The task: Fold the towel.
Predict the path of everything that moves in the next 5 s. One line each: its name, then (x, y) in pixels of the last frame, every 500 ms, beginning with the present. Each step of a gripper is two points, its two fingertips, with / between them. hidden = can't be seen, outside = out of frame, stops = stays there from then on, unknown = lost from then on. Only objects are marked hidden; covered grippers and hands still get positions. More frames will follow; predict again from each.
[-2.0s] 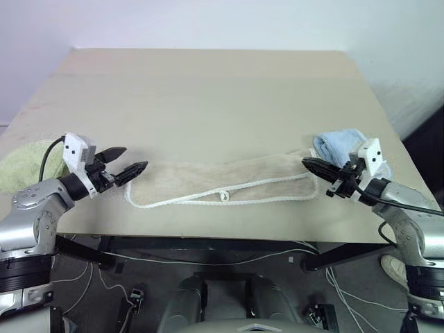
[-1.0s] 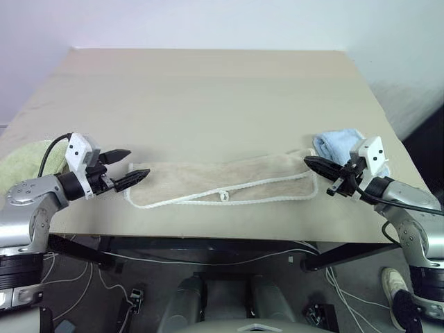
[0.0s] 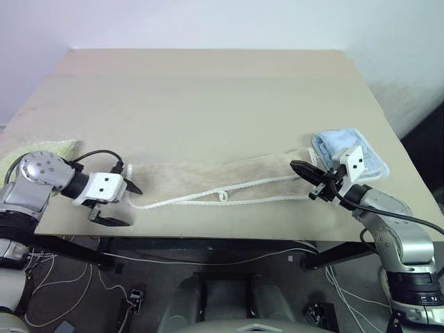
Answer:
left gripper: (143, 194)/(130, 225) (147, 197)/(144, 205) (147, 180)/(148, 183) (144, 195)/(144, 201) (147, 198)/(144, 212) (147, 201)/(146, 209) (146, 191)/(146, 194) (146, 170)/(147, 173) (145, 171)/(146, 173) (147, 173)/(148, 176) (146, 174)/(147, 178)
right gripper: (291, 162)/(290, 164) (291, 166)/(290, 168) (290, 161)/(289, 163) (288, 157)/(287, 160) (287, 160)/(286, 163) (287, 161)/(286, 164) (287, 161)/(286, 164) (297, 155)/(294, 164) (312, 151)/(308, 174) (310, 153)/(309, 177) (306, 166)/(307, 169)

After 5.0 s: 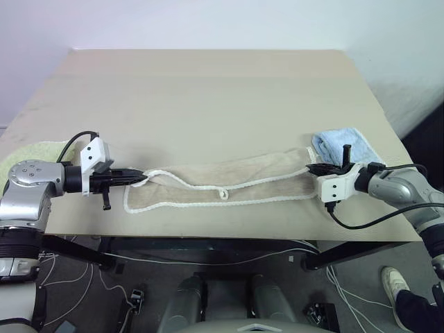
beige towel with white trim: (222, 182) (222, 167) (223, 82) (215, 144) (211, 169) (212, 161) stops
left gripper: (146, 174)/(147, 178) (136, 128)/(137, 131) (116, 54)/(117, 58) (110, 150)/(111, 154) (113, 175)/(114, 178) (128, 142)/(129, 145) (132, 141)/(137, 147) (114, 116)/(137, 135) (126, 114)/(144, 135) (187, 160)/(193, 186) (191, 163)/(198, 190)
right gripper: (306, 166)/(307, 169) (318, 119)/(319, 123) (348, 51)/(348, 56) (325, 156)/(325, 161) (311, 183)/(311, 188) (302, 143)/(302, 147) (299, 138)/(297, 146) (312, 112)/(300, 142) (293, 164)/(295, 169) (289, 161)/(297, 180) (284, 153)/(291, 177)

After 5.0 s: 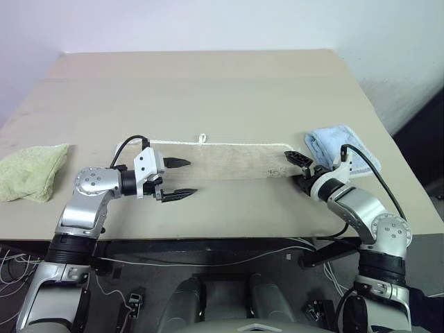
beige towel with white trim: (210, 160) (210, 160) (231, 158) (210, 162) (207, 162) (207, 162) (207, 162) (210, 162) (210, 162) (188, 159) (196, 155)
left gripper: (191, 163)/(198, 190) (190, 165)/(198, 191) (187, 163)/(196, 188) (187, 160)/(198, 185) (182, 161)/(194, 184) (154, 160)/(171, 159) (160, 175)/(166, 173) (162, 153)/(164, 157) (154, 162)/(156, 164) (126, 146)/(128, 149) (181, 139)/(182, 142)
right gripper: (284, 153)/(291, 177) (293, 164)/(296, 169) (304, 144)/(306, 148) (227, 161)/(228, 163) (231, 147)/(218, 160) (233, 161)/(232, 163) (239, 138)/(239, 140) (239, 135)/(238, 137) (243, 139)/(243, 142) (248, 144)/(248, 146) (264, 137)/(264, 139)

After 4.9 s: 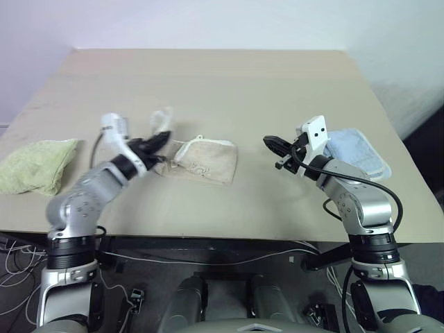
beige towel with white trim: (193, 155) (208, 157) (207, 158) (206, 158) (203, 160) (203, 160) (203, 160) (200, 160) (206, 155) (246, 131) (332, 129)
left gripper: (169, 131)/(170, 134) (232, 169)/(232, 172) (216, 156)/(217, 159) (200, 143)/(201, 146) (201, 162)/(201, 164) (178, 138)/(179, 141) (164, 147)/(166, 150) (164, 161)/(165, 164) (168, 160)/(169, 163) (173, 159)/(174, 162) (188, 158)/(189, 161)
right gripper: (264, 137)/(263, 139) (267, 137)/(266, 139) (249, 136)/(248, 139) (230, 136)/(229, 139) (212, 162)/(212, 164) (231, 153)/(224, 158) (232, 159)/(230, 165) (214, 162)/(217, 166) (214, 155)/(216, 158) (257, 127)/(259, 131) (341, 125)/(342, 130)

